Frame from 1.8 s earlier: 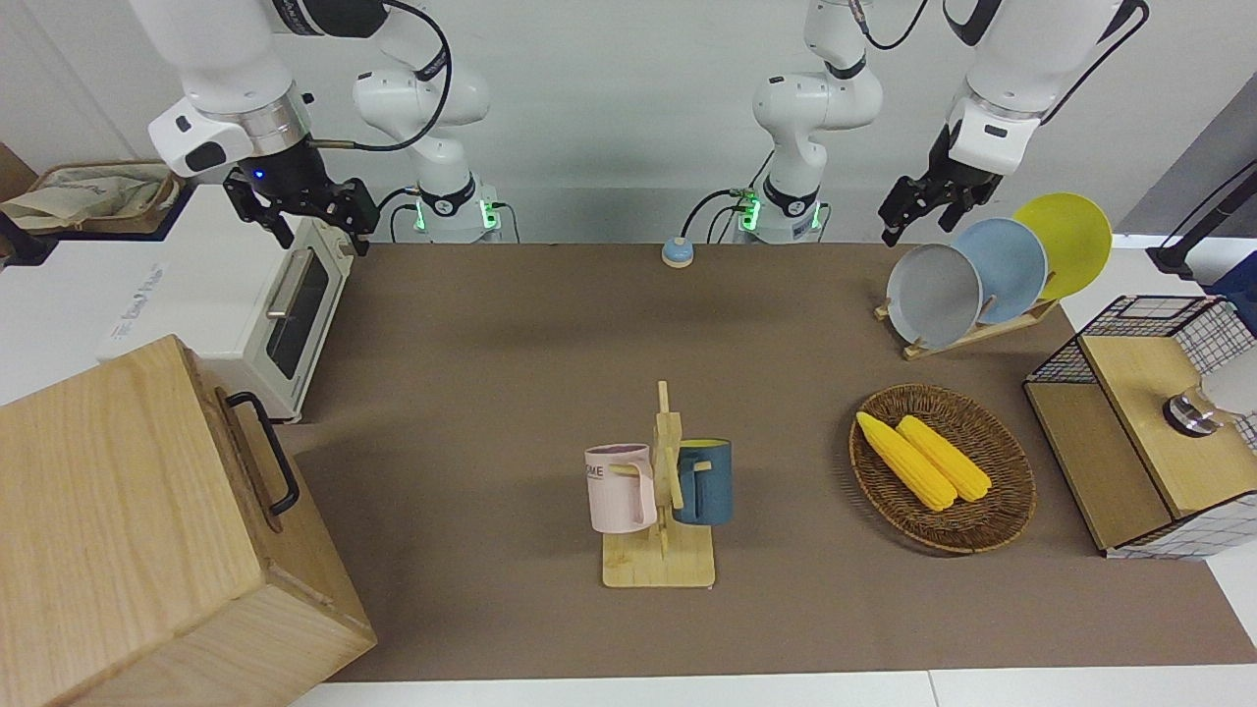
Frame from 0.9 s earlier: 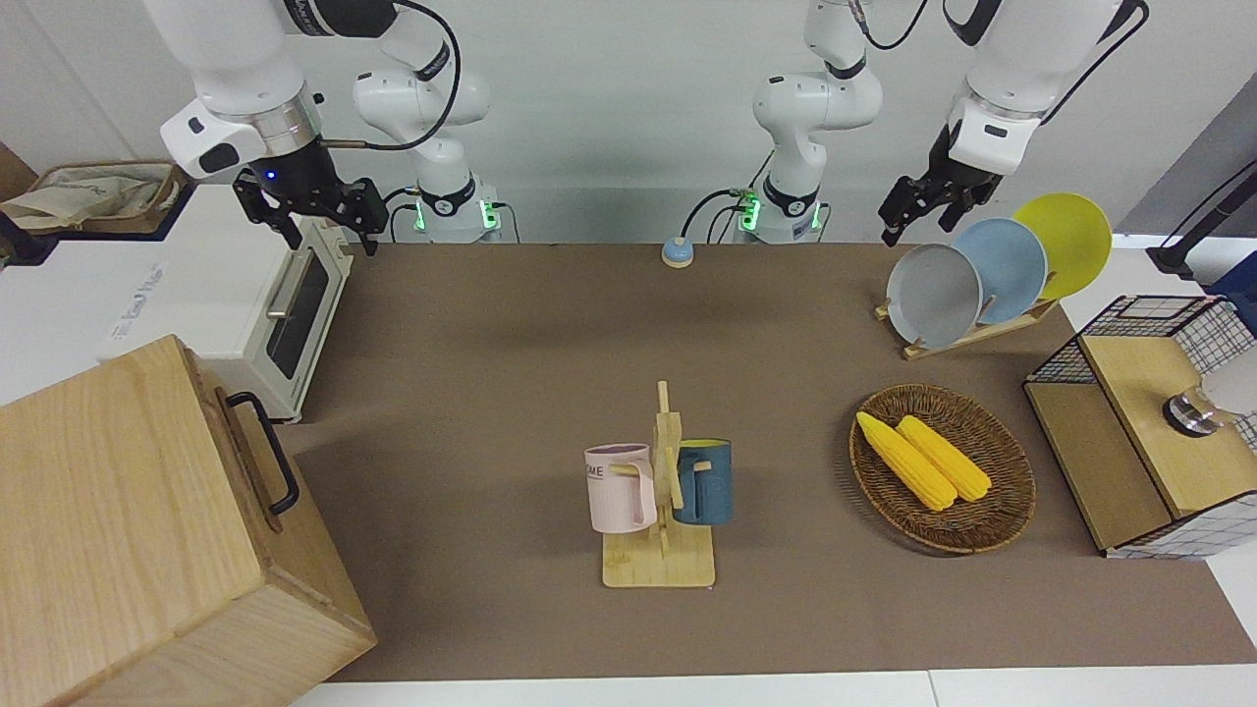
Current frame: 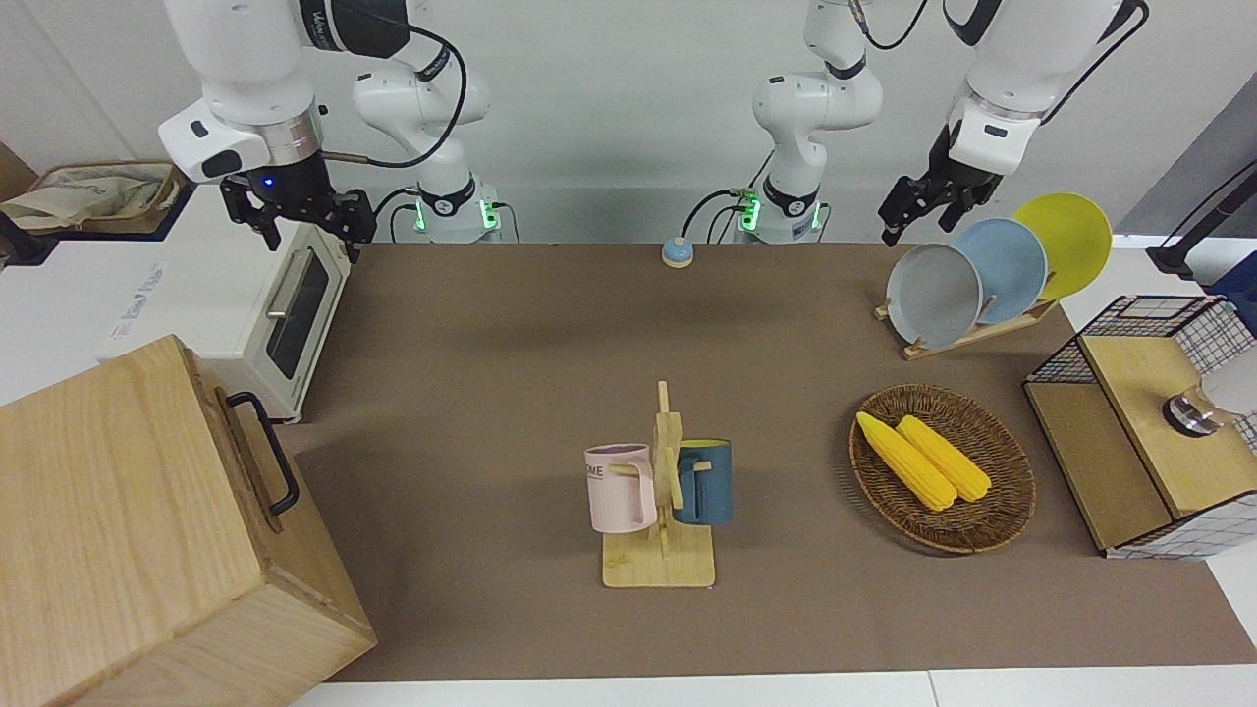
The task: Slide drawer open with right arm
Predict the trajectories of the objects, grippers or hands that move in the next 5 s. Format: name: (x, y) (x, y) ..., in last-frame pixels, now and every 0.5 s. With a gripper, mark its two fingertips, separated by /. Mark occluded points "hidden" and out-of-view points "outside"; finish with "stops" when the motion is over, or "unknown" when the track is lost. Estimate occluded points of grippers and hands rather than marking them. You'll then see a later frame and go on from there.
robot's right gripper: (281, 246)/(355, 257) (265, 248)/(343, 267) (258, 254)/(336, 282) (241, 295)/(314, 324) (244, 348)/(303, 374) (254, 378)/(302, 402) (259, 403)/(304, 428) (322, 383)/(356, 414) (362, 380)/(389, 412) (343, 400)/(369, 432) (302, 425)/(331, 455)

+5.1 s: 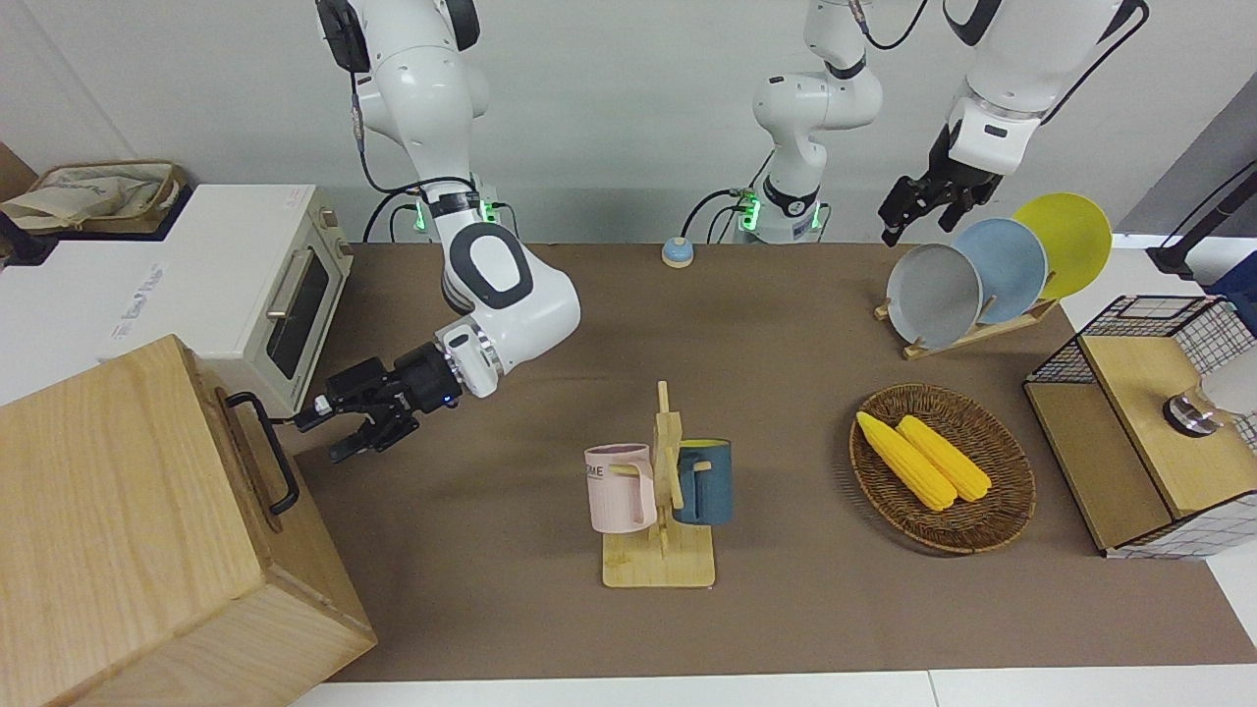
wooden drawer with black handle: (161, 526) (161, 526) (161, 526) (168, 523) (204, 505) (249, 482) (302, 454) (327, 441) (344, 433) (357, 426) (354, 425)
small green box: hidden hidden hidden hidden hidden (281, 439) (340, 410) (369, 396) (387, 388) (402, 381) (399, 380)
robot's right gripper: (298, 427)/(328, 457) (268, 438)/(302, 467) (249, 447)/(283, 475) (254, 466)/(262, 471) (270, 458)/(277, 464) (353, 415)/(357, 422) (419, 383)/(422, 390) (442, 372)/(445, 380) (470, 360)/(473, 367) (477, 357)/(480, 365) (484, 354)/(488, 365)

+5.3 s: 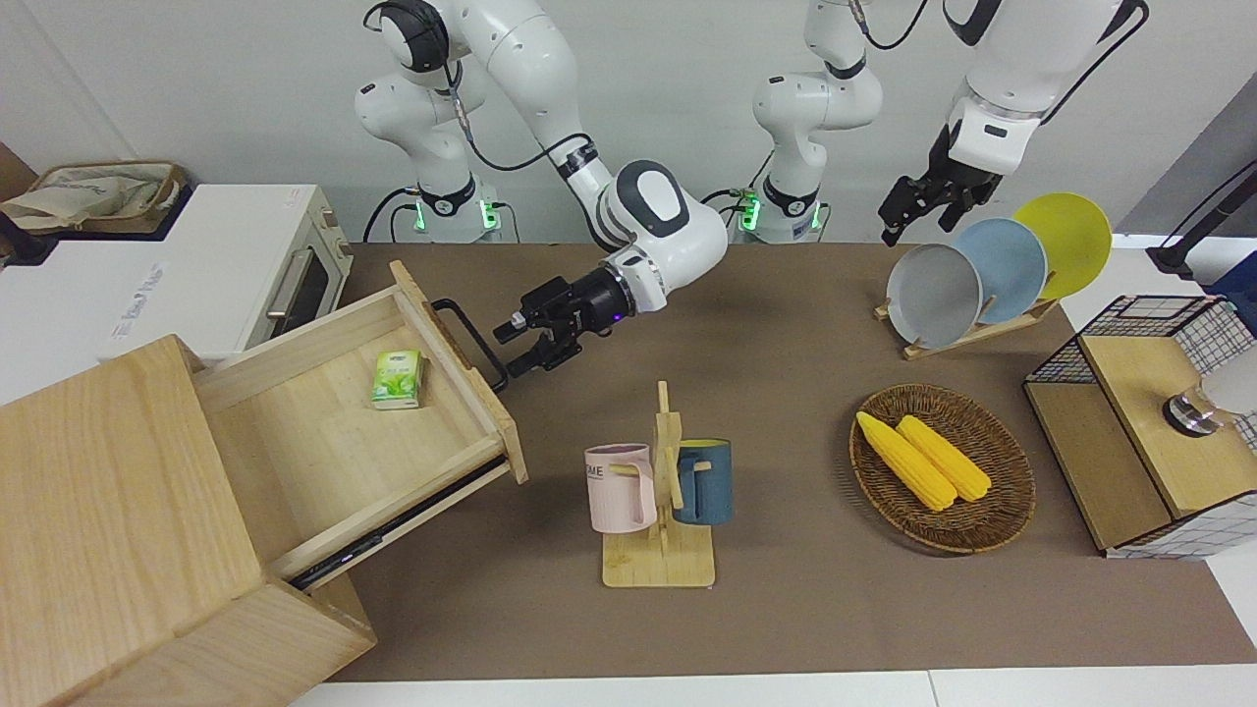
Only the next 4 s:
robot's right gripper: (498, 341)/(508, 370) (502, 336)/(515, 372) (503, 326)/(528, 359) (499, 290)/(549, 316) (465, 253)/(532, 272) (408, 245)/(479, 257) (352, 241)/(424, 246) (281, 253)/(352, 251) (295, 251)/(364, 254)

